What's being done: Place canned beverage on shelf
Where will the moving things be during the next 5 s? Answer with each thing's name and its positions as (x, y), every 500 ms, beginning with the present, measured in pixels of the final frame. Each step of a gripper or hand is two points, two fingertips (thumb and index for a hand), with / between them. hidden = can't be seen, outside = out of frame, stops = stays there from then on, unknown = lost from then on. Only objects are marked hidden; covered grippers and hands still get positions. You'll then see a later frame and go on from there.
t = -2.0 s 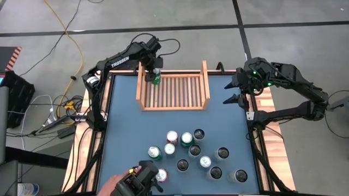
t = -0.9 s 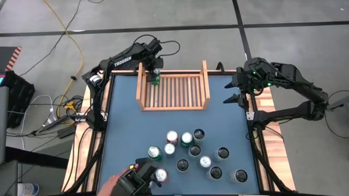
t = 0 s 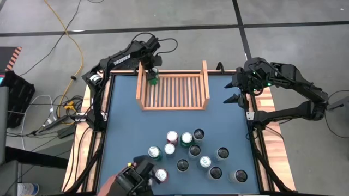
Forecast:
hand on the left: (127, 185)/(132, 165) (124, 185)/(128, 166) (126, 186)/(131, 166) (126, 186)/(129, 168) (125, 187)/(121, 170) (125, 188)/(123, 173) (124, 189)/(120, 175) (125, 189)/(126, 170) (126, 190)/(128, 171) (127, 190)/(130, 173) (125, 190)/(127, 172)
robot's right gripper: (224, 99)/(224, 88) (225, 99)/(225, 89) (225, 99)/(225, 89) (225, 99)/(225, 89) (225, 99)/(225, 89) (225, 99)/(225, 89) (225, 99)/(225, 89) (225, 99)/(225, 89) (225, 99)/(225, 89) (225, 99)/(225, 89) (193, 89)/(195, 79)

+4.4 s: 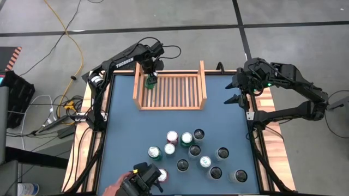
hand on the left: (127, 191)/(131, 173) (125, 190)/(128, 172) (123, 190)/(125, 172) (122, 189)/(122, 172) (120, 189)/(120, 171) (120, 189)/(121, 170) (120, 189)/(121, 171) (116, 191)/(115, 174) (115, 193)/(116, 177) (116, 195)/(118, 179) (118, 195)/(120, 179)
robot's right gripper: (225, 99)/(225, 89) (201, 91)/(202, 81) (170, 81)/(173, 73) (157, 78)/(162, 72) (165, 76)/(169, 69) (176, 71)/(180, 62) (177, 73)/(181, 64) (172, 82)/(173, 74) (171, 88)/(173, 80) (177, 79)/(181, 72) (192, 77)/(197, 70)

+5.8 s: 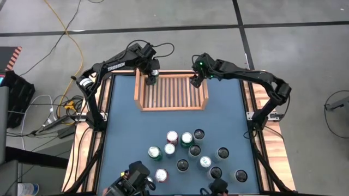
robot's left gripper: (151, 72)/(153, 80) (151, 72)/(155, 80) (154, 70)/(158, 77) (152, 71)/(156, 79) (151, 72)/(155, 80) (152, 73)/(156, 81) (152, 74)/(155, 82) (150, 75)/(154, 84) (149, 71)/(152, 80) (140, 64)/(146, 73) (120, 69)/(131, 75)
robot's right gripper: (193, 75)/(198, 69) (185, 78)/(189, 70) (186, 79)/(190, 72) (187, 80)/(191, 72) (184, 81)/(188, 74) (175, 84)/(178, 77) (170, 94)/(173, 86) (170, 92)/(174, 84) (170, 80)/(176, 73) (186, 74)/(192, 68) (191, 76)/(196, 69)

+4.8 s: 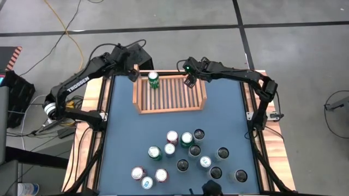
green soda can: (154, 80) (156, 80) (161, 79) stops
slatted wooden shelf: (170, 91) (172, 91) (176, 90) stops
robot's left gripper: (123, 65)/(134, 71) (124, 72)/(134, 78) (128, 67)/(138, 72) (131, 69)/(141, 75) stops
robot's right gripper: (190, 76)/(196, 69) (192, 75)/(198, 68) (198, 75)/(204, 68) (185, 75)/(190, 67) (172, 67)/(176, 63) (174, 68)/(174, 67) (171, 77)/(171, 77) (165, 74)/(165, 74) (174, 70)/(174, 70) (166, 74)/(166, 74) (174, 74)/(174, 74)

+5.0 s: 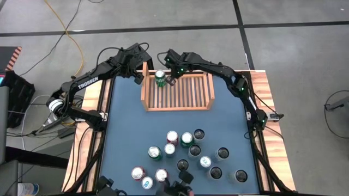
hand on the left: outside outside outside outside outside (138, 195)/(143, 177) (135, 191)/(141, 170) (135, 189)/(142, 168) (135, 190)/(143, 170) (135, 190)/(141, 171) (134, 191)/(139, 172)
hand on the right: (181, 195)/(190, 191) (174, 195)/(183, 191) outside outside outside outside outside outside outside outside outside
robot's left gripper: (132, 69)/(141, 75) (132, 69)/(141, 75) (126, 62)/(136, 68) (145, 51)/(152, 57) (164, 67)/(167, 77) (161, 69)/(161, 80) (160, 64)/(160, 75) (160, 66)/(160, 76) (161, 69)/(160, 79) (160, 71)/(159, 80) (157, 70)/(157, 78)
robot's right gripper: (174, 74)/(174, 74) (166, 73)/(166, 73) (172, 71)/(172, 71) (202, 58)/(202, 58) (220, 57)/(220, 57) stops

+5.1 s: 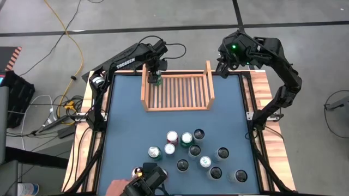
robot's left gripper: (156, 70)/(156, 78) (155, 70)/(155, 78) (154, 70)/(155, 78) (154, 70)/(155, 79) (153, 69)/(154, 78) (153, 70)/(153, 79) (153, 71)/(154, 80) (153, 70)/(154, 80) (153, 65)/(154, 76) (160, 65)/(161, 76) (158, 111)/(153, 124)

